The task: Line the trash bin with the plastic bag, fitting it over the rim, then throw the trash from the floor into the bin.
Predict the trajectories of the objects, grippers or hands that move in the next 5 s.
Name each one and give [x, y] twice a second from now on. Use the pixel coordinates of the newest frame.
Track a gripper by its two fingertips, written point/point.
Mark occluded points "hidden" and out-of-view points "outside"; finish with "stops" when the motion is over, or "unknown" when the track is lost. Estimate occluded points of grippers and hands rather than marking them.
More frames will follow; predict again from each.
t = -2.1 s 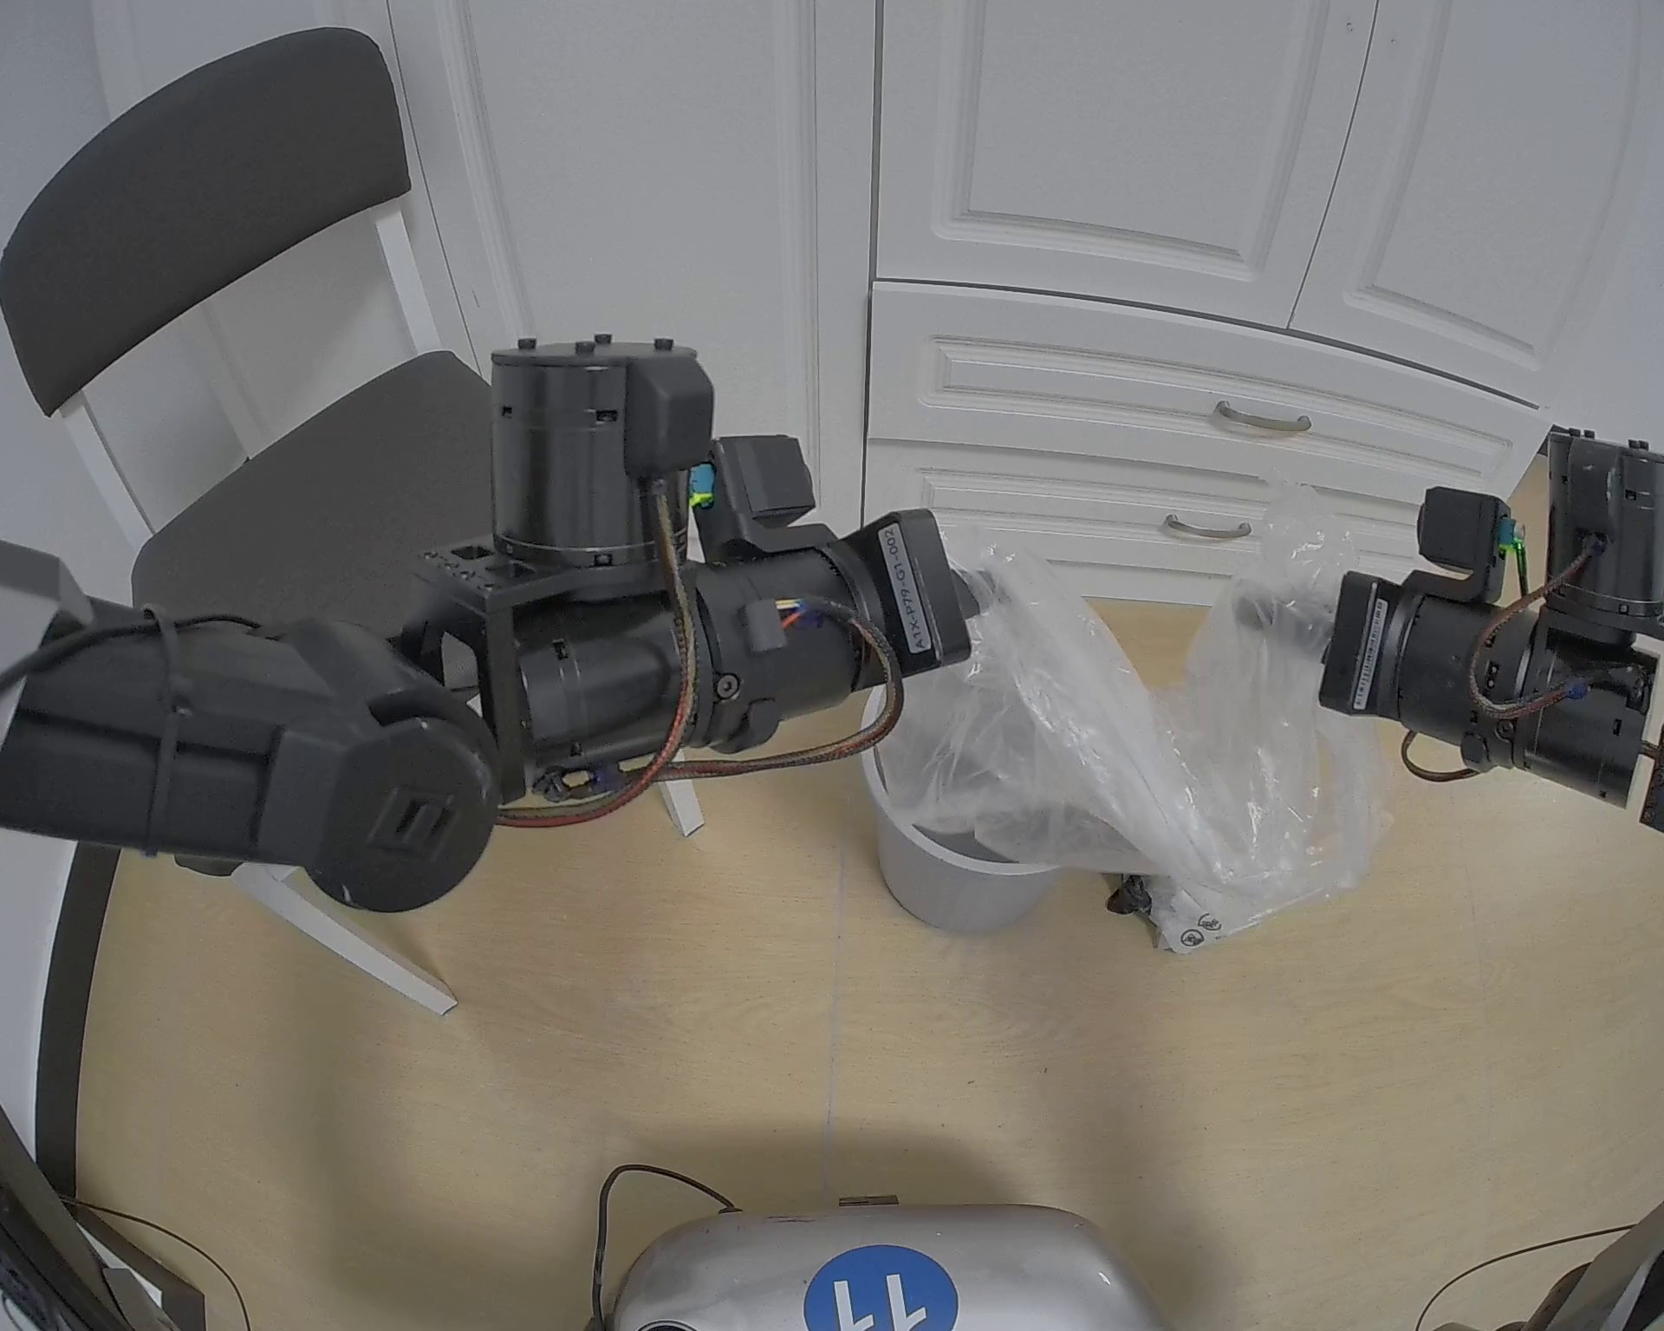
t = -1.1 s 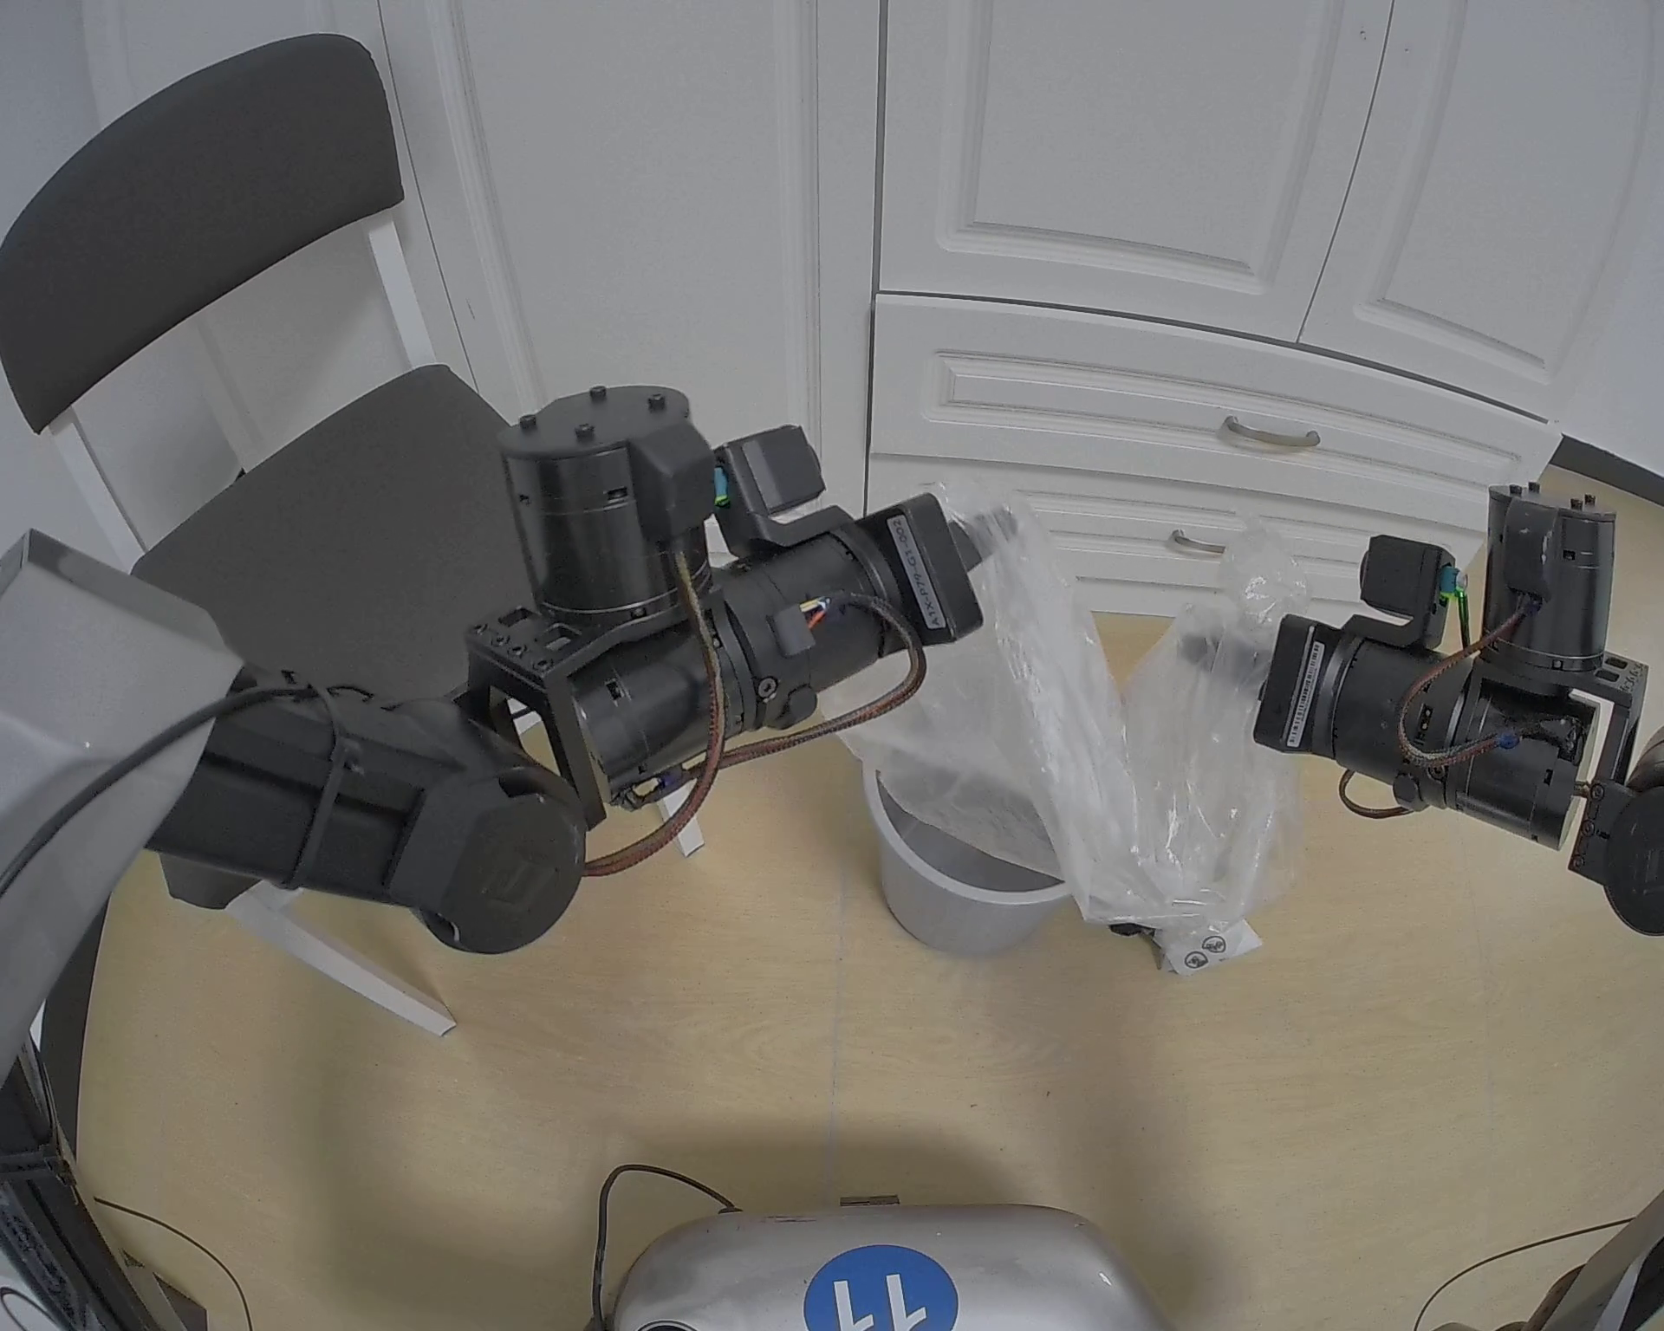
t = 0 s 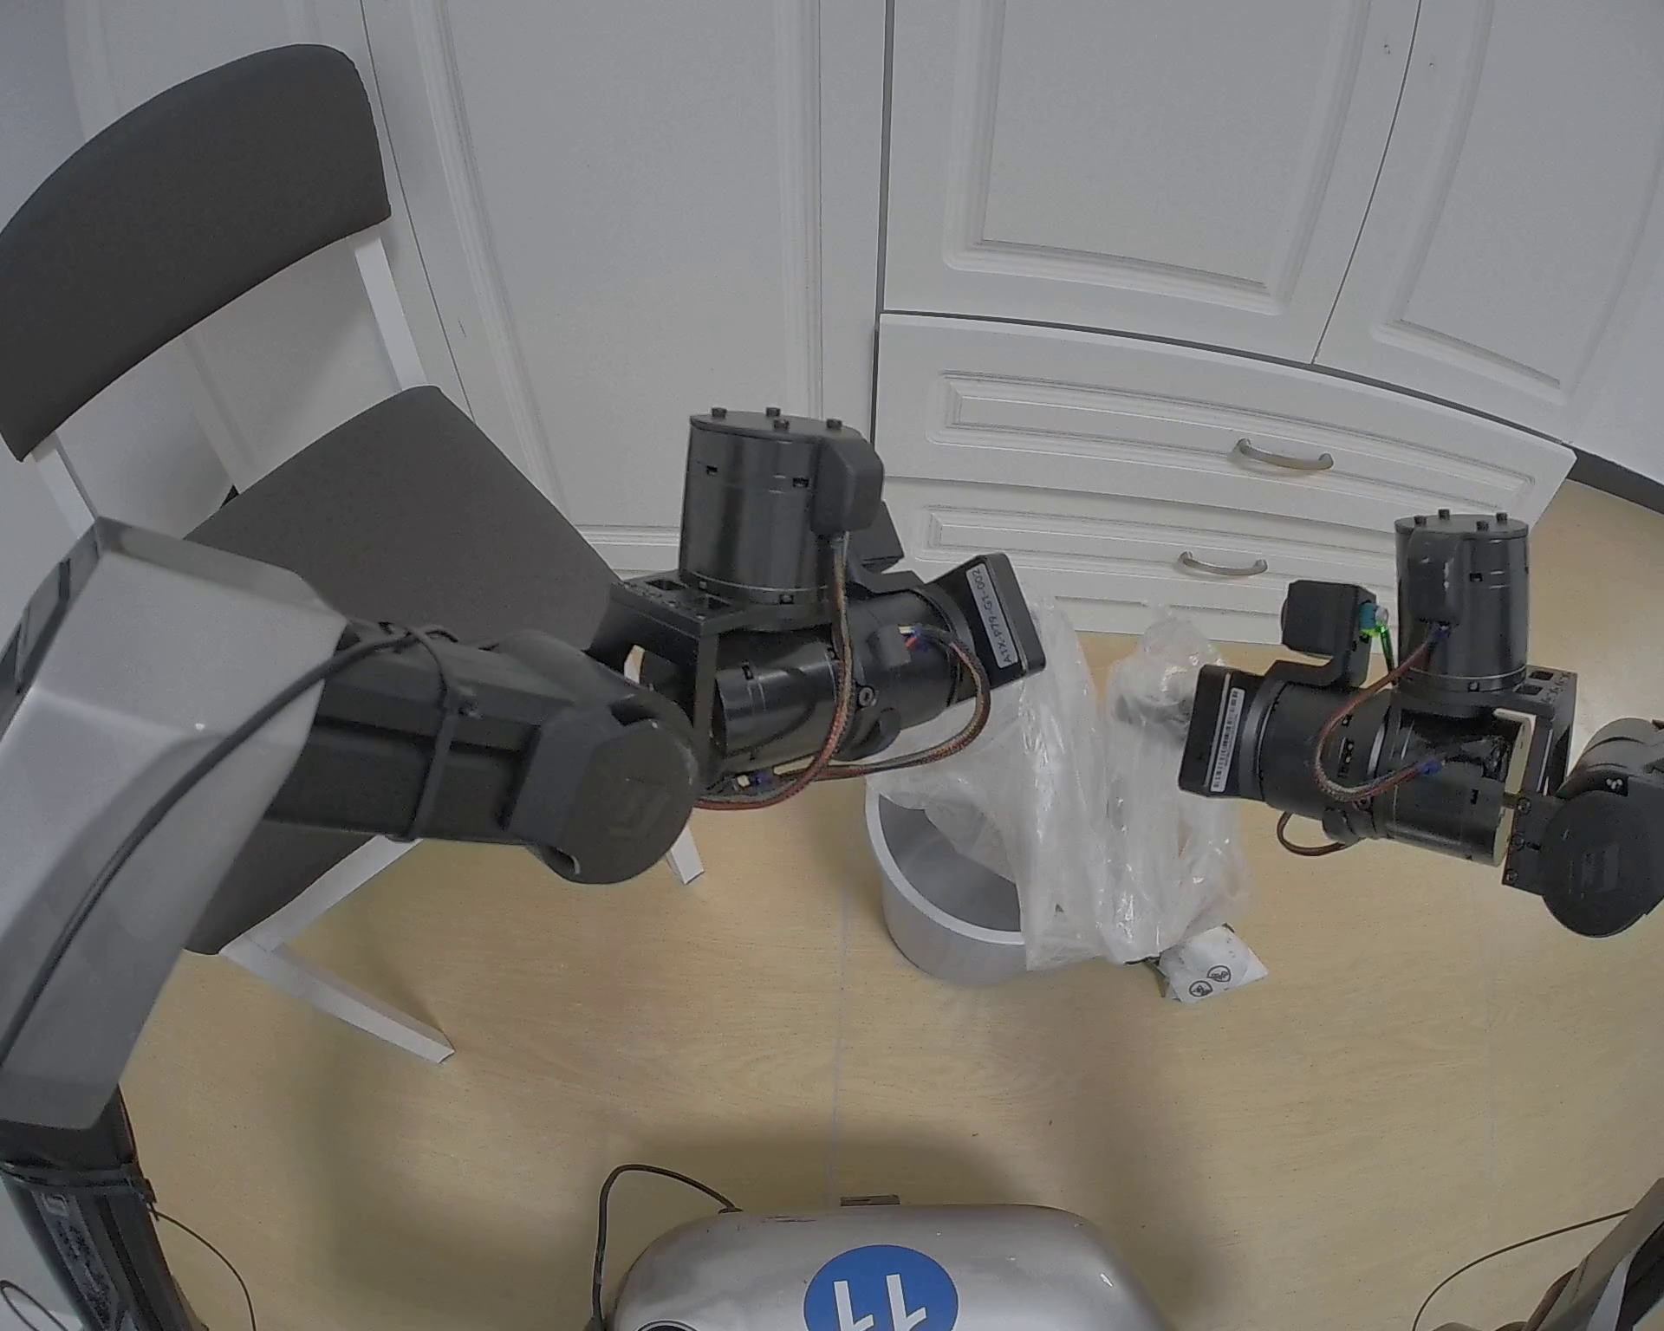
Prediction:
clear plastic bag: [1082, 793] [1058, 858] [1030, 858] [1049, 858] [1063, 855] [1050, 840] [1033, 830] [1021, 832] [1018, 851] [1015, 871] [1011, 885]
robot's left gripper: [1033, 627]/[1040, 624] [1063, 712]/[1070, 709] [1073, 734]/[1079, 730] [1088, 764]/[1094, 760] [1076, 804]/[1082, 801] [1019, 784]/[1024, 781] [932, 785]/[938, 782] [872, 775]/[878, 773] [832, 776]/[838, 775] [801, 852]/[807, 853] [797, 865]/[803, 867]
robot's right gripper: [1125, 707]/[1130, 708] [1071, 772]/[1077, 773] [1033, 751]/[1039, 753] [1042, 767]/[1047, 769] [1084, 765]/[1088, 767] [1101, 757]/[1105, 759] [1111, 730]/[1115, 734] [1170, 748]/[1173, 750] [1204, 812]/[1209, 812] [1229, 874]/[1234, 873] [1240, 883]/[1245, 882]

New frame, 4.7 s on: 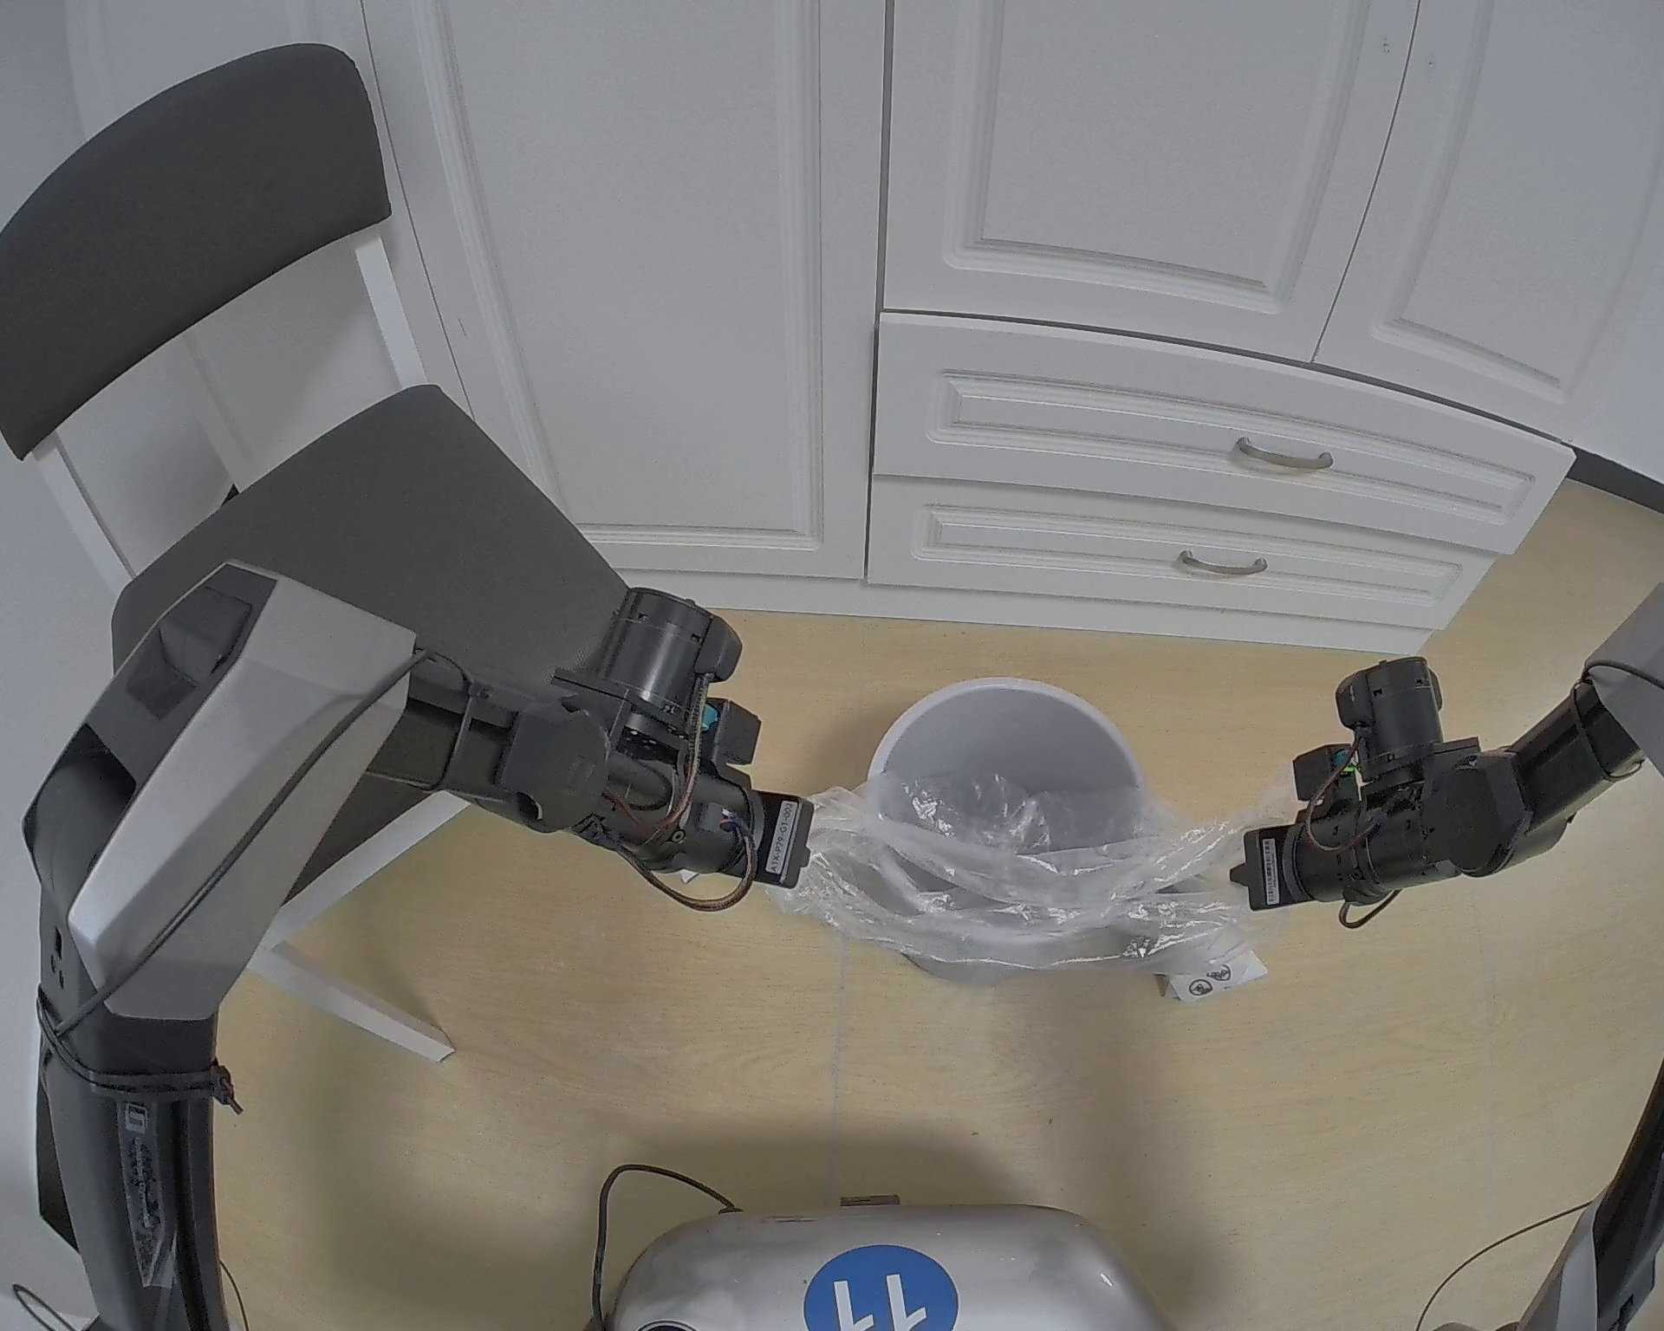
robot's left gripper: [799, 855]/[805, 856] [811, 879]/[818, 880] [845, 813]/[852, 812] [822, 855]/[828, 855] [806, 849]/[813, 849] [826, 836]/[832, 837] [815, 827]/[821, 827] [812, 838]/[817, 838] [761, 847]/[865, 853] [754, 850]/[862, 860] [749, 850]/[856, 863]
robot's right gripper: [1236, 878]/[1241, 877] [1225, 889]/[1230, 888] [1185, 833]/[1190, 834] [1192, 856]/[1196, 856] [1186, 868]/[1205, 869] [1191, 860]/[1268, 843] [1245, 808]/[1311, 790] [1117, 778]/[1224, 761] [1031, 877]/[1126, 763] [1010, 891]/[1079, 771] [1040, 821]/[1048, 810]

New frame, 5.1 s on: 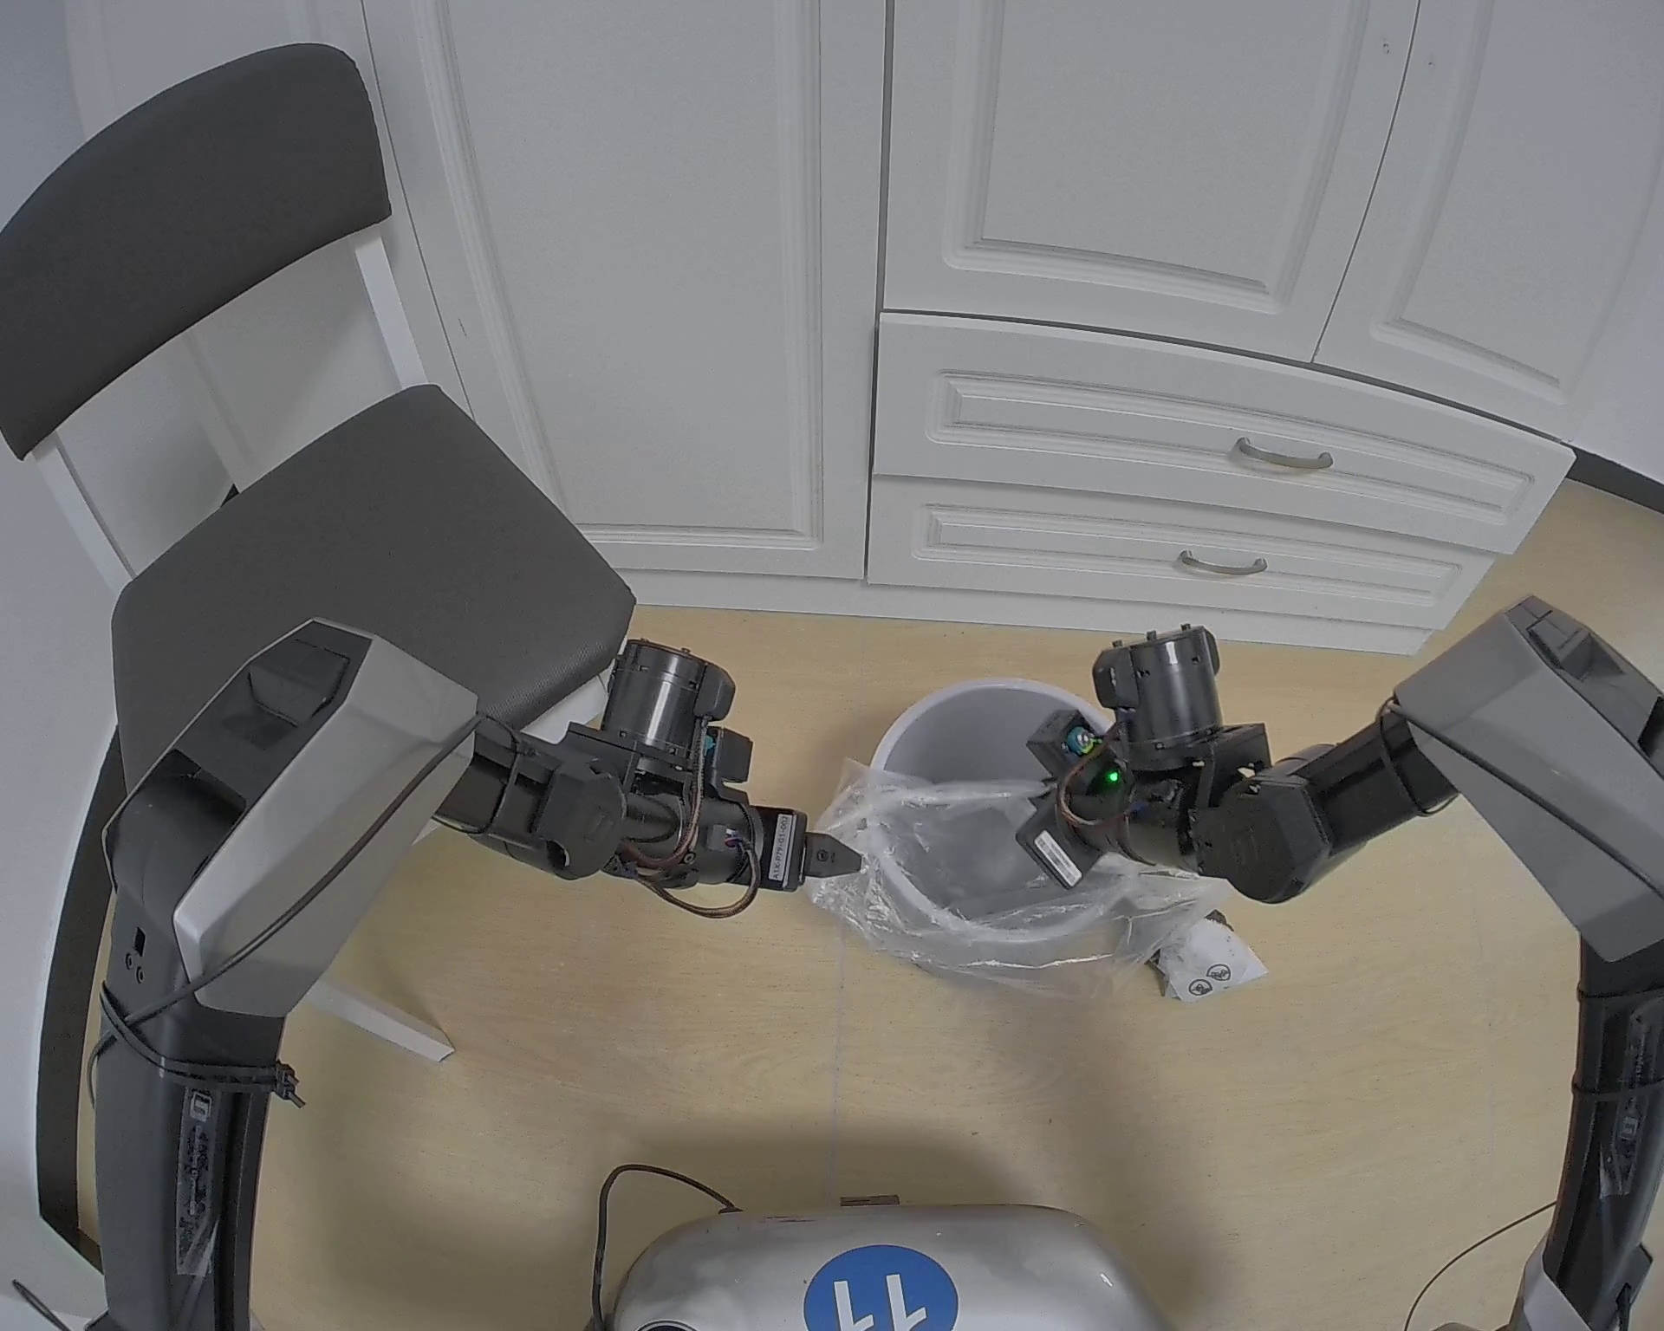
clear plastic bag: [1006, 876] [998, 814] [1004, 793] [993, 782] [996, 782] [995, 780] [996, 779] [1010, 773] [1024, 767] [1021, 768] [1011, 771]
robot's left gripper: [749, 848]/[855, 861] [746, 838]/[853, 850] [745, 813]/[852, 823] [744, 804]/[852, 815] [769, 769]/[874, 790] [815, 727]/[923, 711] [811, 721]/[920, 686] [824, 744]/[935, 711] [816, 745]/[924, 712] [795, 742]/[897, 710] [785, 740]/[885, 708]
robot's right gripper: [1037, 795]/[1042, 790] [999, 652]/[1004, 651] [1003, 598]/[1009, 598] [931, 617]/[1048, 597] [1000, 786]/[1118, 736] [1044, 788]/[1166, 769] [1076, 768]/[1191, 763] [1131, 687]/[1237, 707] [1155, 652]/[1252, 686] [1157, 661]/[1249, 698] [1134, 687]/[1223, 726]

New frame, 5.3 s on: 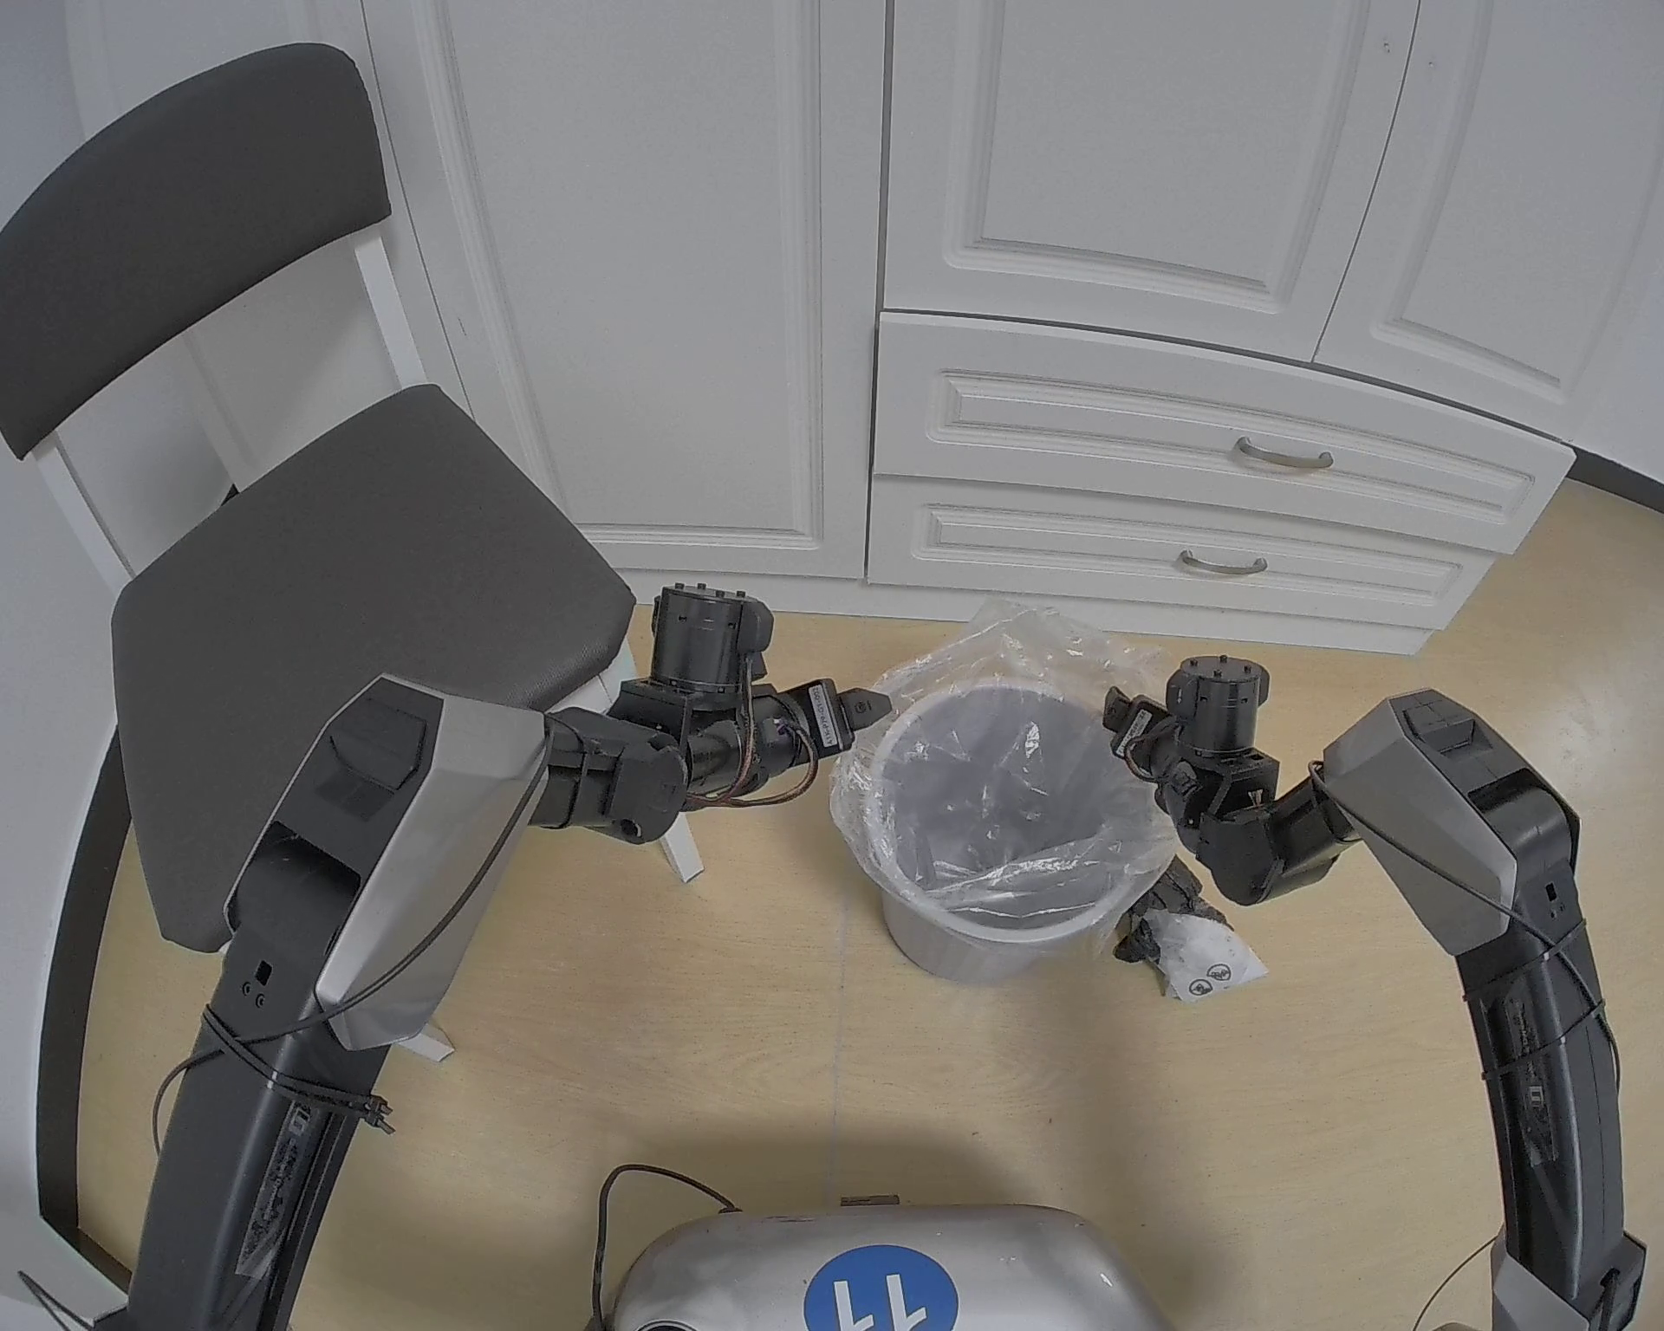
clear plastic bag: [1004, 772] [994, 783] [990, 785] [988, 785] [985, 785] [985, 806] [985, 828] [985, 833] [985, 837] [967, 855] [954, 860]
light grey trash bin: [1001, 827] [988, 840] [983, 845] [983, 845] [983, 845] [983, 845] [982, 845] [980, 846] [978, 847] [967, 853] [962, 855]
robot's left gripper: [785, 736]/[884, 704] [785, 732]/[885, 699] [782, 743]/[882, 712] [751, 763]/[847, 733] [750, 770]/[844, 742] [747, 792]/[841, 767] [729, 807]/[828, 781] [708, 808]/[817, 793] [716, 830]/[828, 823] [732, 835]/[848, 832] [751, 844]/[872, 847]
robot's right gripper: [1119, 694]/[1205, 736] [1108, 745]/[1188, 797] [1109, 698]/[1185, 761] [1108, 684]/[1182, 748] [1107, 680]/[1178, 744] [1103, 714]/[1174, 775] [1113, 710]/[1186, 772] [1129, 750]/[1223, 790] [1131, 823]/[1236, 836] [1114, 885]/[1223, 880] [1058, 966]/[1172, 940]

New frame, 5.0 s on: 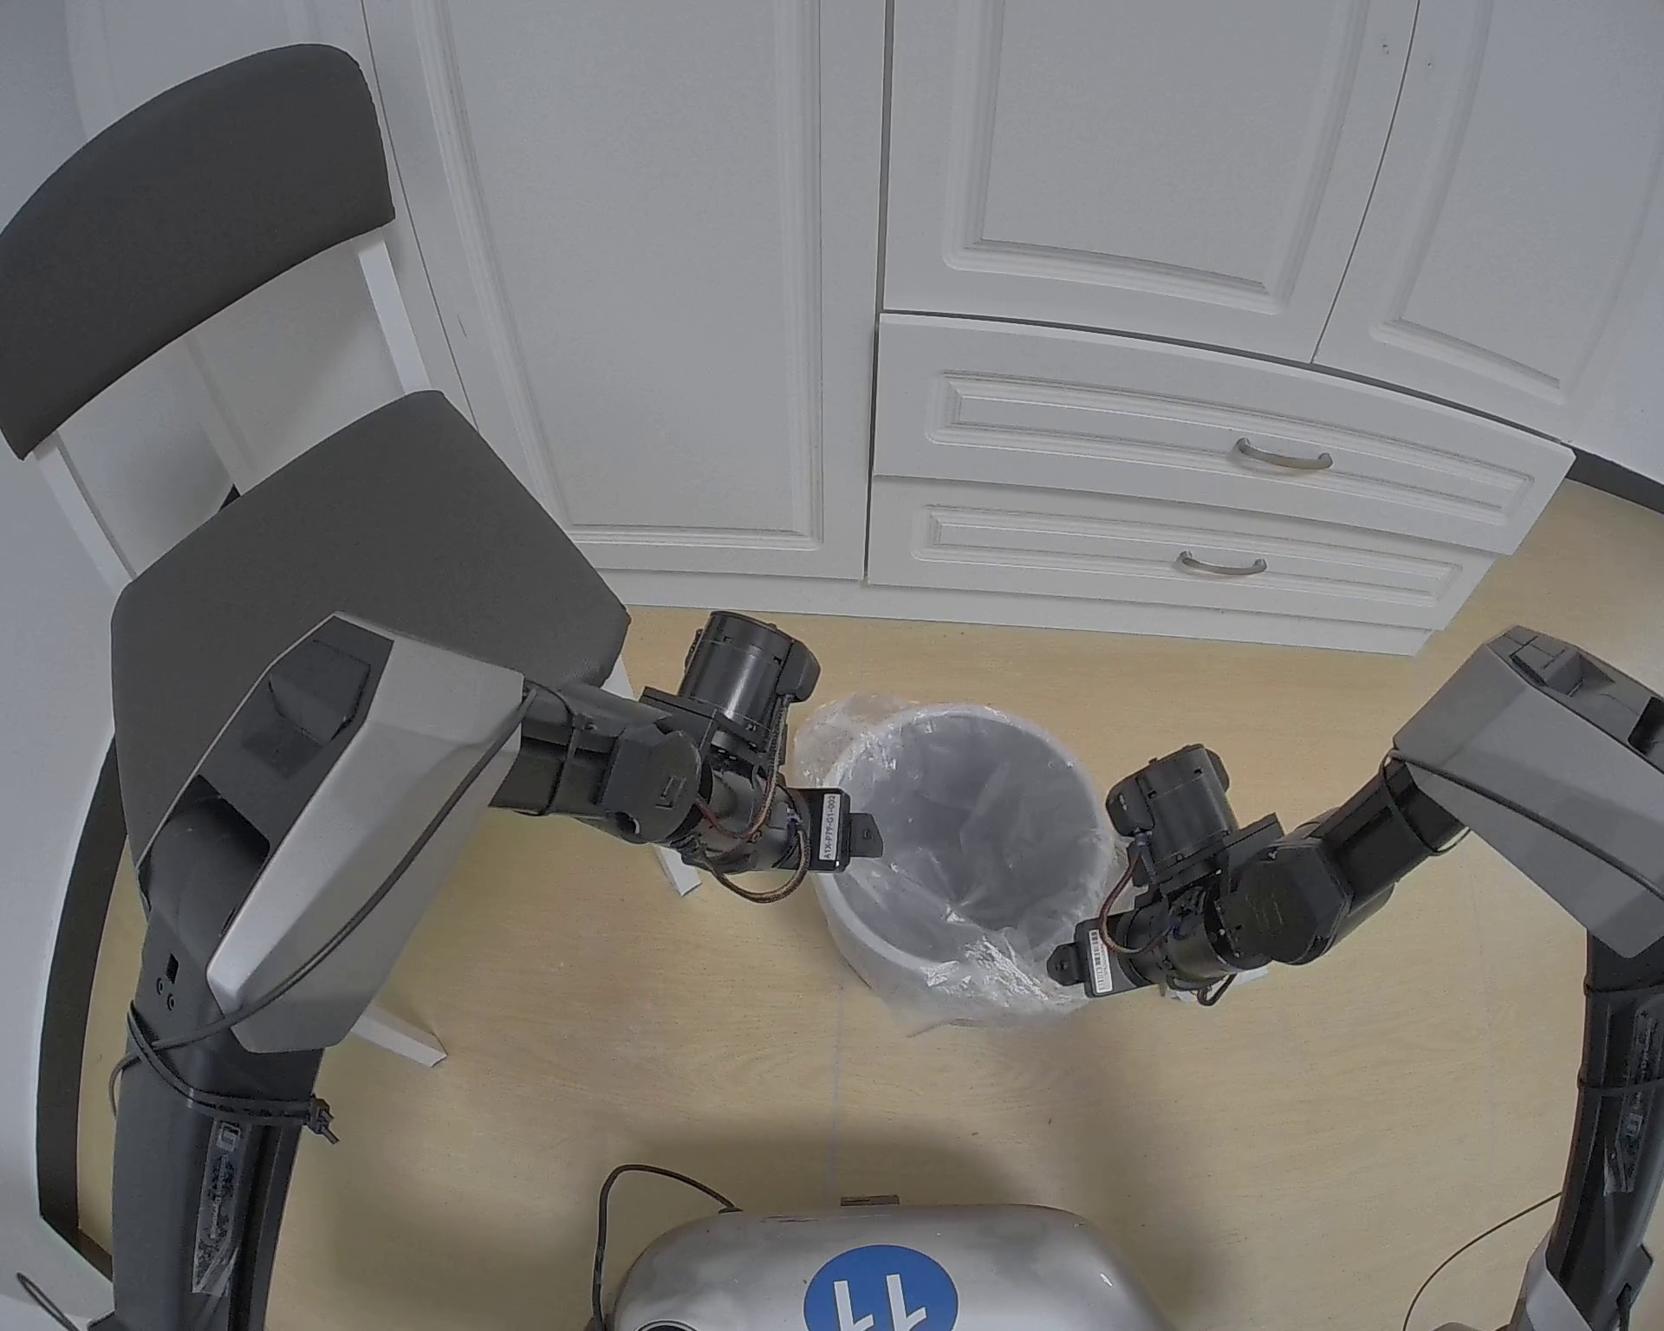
clear plastic bag: [954, 860] [941, 850] [929, 840] [924, 842] [918, 857] [917, 864] [915, 866] [930, 868] [942, 875] stops
light grey trash bin: [962, 855] [949, 847] [933, 844] [927, 849] [920, 861] [918, 863] [921, 863] [935, 865] [946, 872] stops
robot's left gripper: [751, 844]/[872, 847] [752, 842]/[877, 849] [750, 837]/[875, 844] [718, 844]/[841, 867] [695, 858]/[818, 885] [655, 870]/[776, 904] [636, 879]/[753, 910] [664, 881]/[778, 903] [708, 922]/[826, 948] [705, 899]/[827, 936] [765, 843]/[890, 847]
robot's right gripper: [1058, 966]/[1172, 940] [929, 958]/[1049, 952] [819, 945]/[940, 956] [831, 966]/[956, 963] [882, 947]/[1011, 927] [941, 899]/[1067, 881] [963, 884]/[1088, 868] stops

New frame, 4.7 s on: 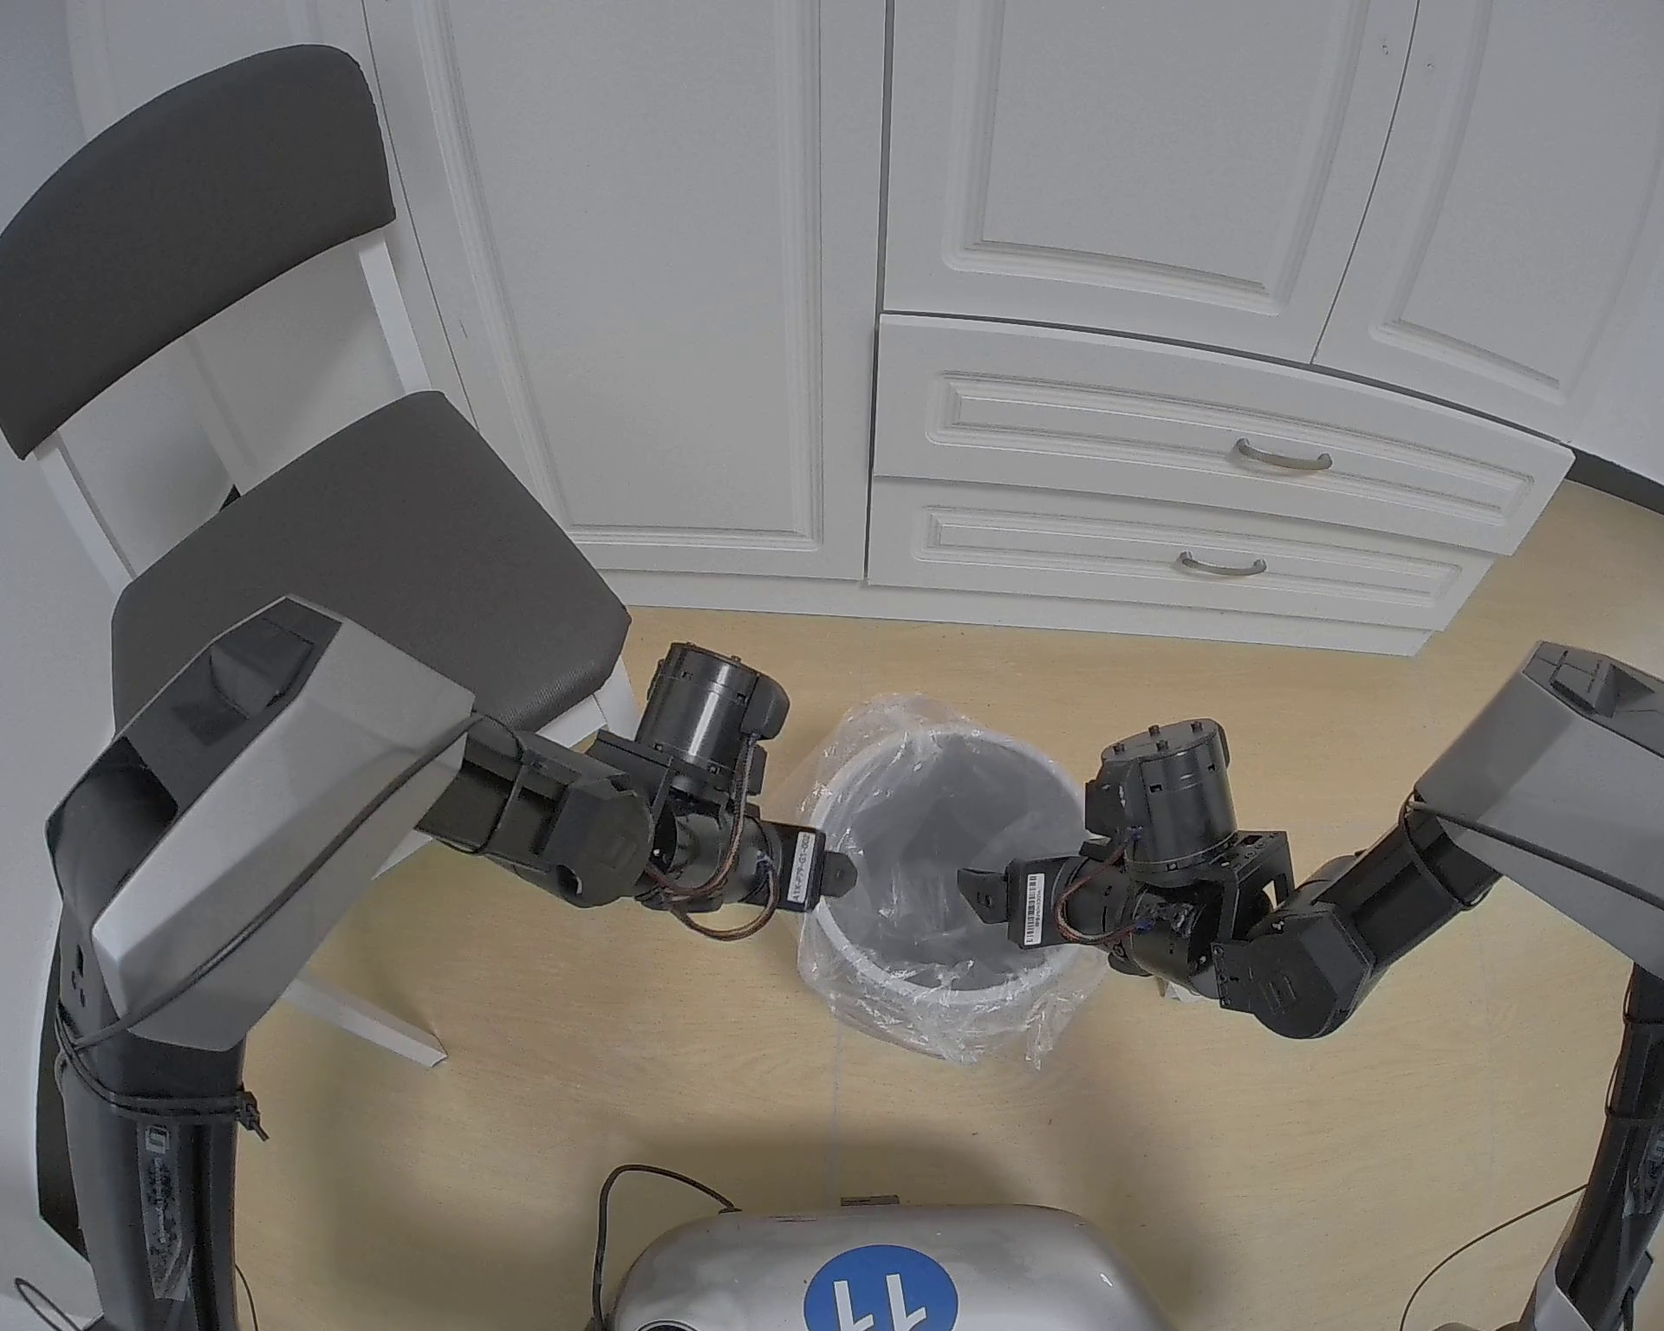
robot's left gripper: [724, 855]/[849, 876] [764, 844]/[888, 848] [735, 841]/[854, 842] [690, 819]/[810, 824] [702, 802]/[823, 798] [723, 770]/[835, 746] [715, 781]/[820, 752] [710, 816]/[812, 787] [707, 837]/[807, 811] [706, 852]/[805, 833] [676, 870]/[780, 876]

